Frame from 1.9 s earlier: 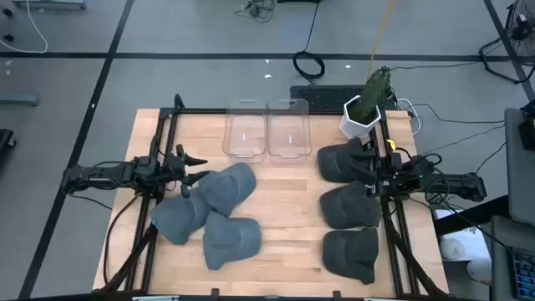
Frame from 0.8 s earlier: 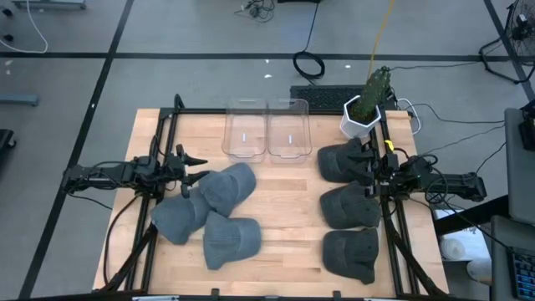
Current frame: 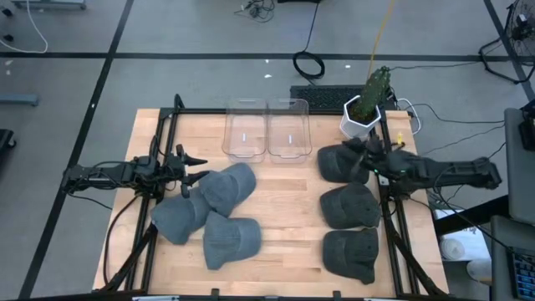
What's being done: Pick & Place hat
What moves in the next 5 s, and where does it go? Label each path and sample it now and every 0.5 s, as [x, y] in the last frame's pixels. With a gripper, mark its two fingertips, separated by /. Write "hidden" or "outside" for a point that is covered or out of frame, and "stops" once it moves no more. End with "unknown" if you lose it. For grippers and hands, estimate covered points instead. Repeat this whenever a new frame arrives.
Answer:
dark gray baseball cap: [344, 162] [344, 163] [343, 164] [334, 165] [333, 164] [333, 164] [333, 165] [332, 166] [322, 174] [296, 201] [289, 212]
robot's right gripper: [336, 150]/[342, 143] [369, 159]/[378, 154] [373, 157]/[382, 153] [347, 162]/[355, 157] [341, 156]/[349, 152] [340, 162]/[347, 157] [342, 167]/[349, 162] [338, 171]/[339, 171] [328, 167]/[328, 167] [302, 196]/[302, 196] [293, 211]/[293, 211]

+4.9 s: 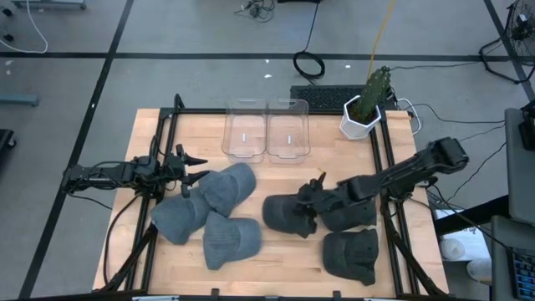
dark gray baseball cap: [289, 214] [287, 204] [284, 203] [283, 203] [283, 203] [283, 203] [281, 206] [280, 207] stops
dark gray baseball cap: [346, 207] [346, 207] [346, 207] [348, 208] [352, 210] stops
dark gray baseball cap: [351, 255] [351, 255] [351, 255] [353, 258] [355, 262] [358, 266] stops
robot's right gripper: [293, 210]/[293, 210] [291, 210]/[293, 204] [301, 206]/[307, 201] [303, 206]/[309, 202] [302, 206]/[302, 206] [299, 211]/[299, 211] [289, 210]/[289, 210] [298, 219]/[298, 219] [287, 216]/[287, 216] [286, 217]/[286, 216] [292, 222]/[290, 209]

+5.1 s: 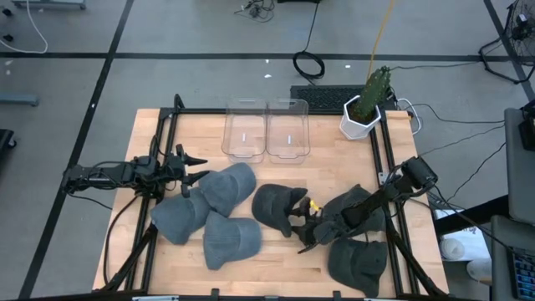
dark gray baseball cap: [277, 208] [276, 208] [274, 195] [274, 189] [276, 194] [273, 196] [273, 196] [273, 193] [274, 190] [277, 199] [280, 198]
robot's right gripper: [292, 222]/[290, 209] [293, 218]/[291, 205] [288, 196]/[294, 184] [290, 191]/[297, 180] [287, 202]/[293, 192] [288, 222]/[289, 209] [288, 206]/[290, 193] [283, 197]/[285, 186] [282, 195]/[283, 192] [280, 197]/[280, 197] [286, 198]/[286, 198]

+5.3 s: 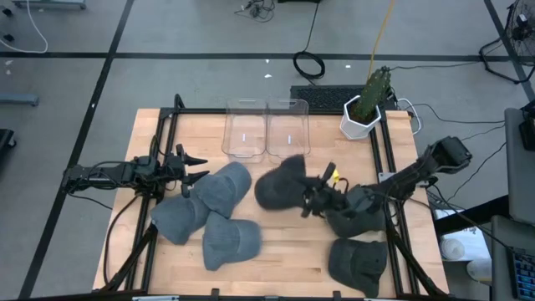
dark gray baseball cap: [282, 185] [300, 134] [298, 115] [290, 120] [290, 122] [289, 134] [288, 144] stops
clear plastic bin: [288, 130] [288, 130] [288, 130] [288, 130] [288, 130] [288, 136] [288, 141] stops
robot's right gripper: [293, 174]/[293, 174] [303, 124]/[303, 124] [295, 103]/[295, 103] [286, 110]/[286, 110] [284, 115]/[284, 115] [278, 126]/[279, 125] [273, 136]/[278, 128] [279, 141]/[285, 130] [281, 152]/[288, 138] [300, 144]/[310, 131] [309, 141]/[318, 130]

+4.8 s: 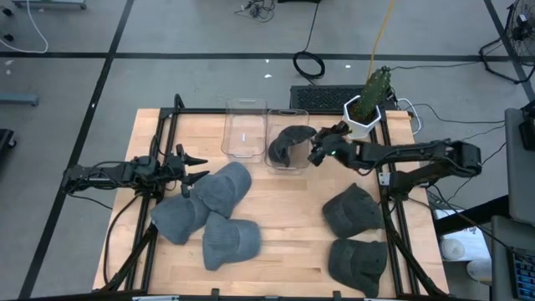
robot's right gripper: [311, 140]/[321, 129] [307, 139]/[316, 128] [302, 137]/[309, 128] [300, 131]/[301, 130] [301, 120]/[301, 120] [301, 120]/[301, 120] [303, 129]/[303, 129] [303, 144]/[303, 144] [297, 149]/[298, 149] [298, 152]/[307, 143] [300, 162]/[308, 151]

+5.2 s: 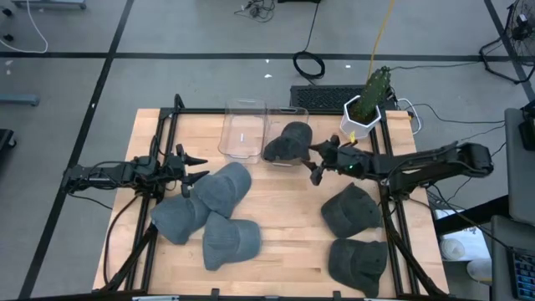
dark gray baseball cap: [288, 143] [288, 143] [288, 143] [291, 142] [290, 143] [287, 142] [284, 140] [281, 139] [280, 131] [285, 134] [278, 130]
robot's right gripper: [300, 158]/[307, 146] [304, 139]/[309, 129] [309, 140]/[316, 135] [305, 140]/[311, 137] [310, 136]/[316, 133] [305, 137]/[311, 134] [299, 137]/[303, 136] [296, 137]/[296, 137] [291, 129]/[291, 129] [303, 132]/[303, 132] [291, 136]/[291, 136]

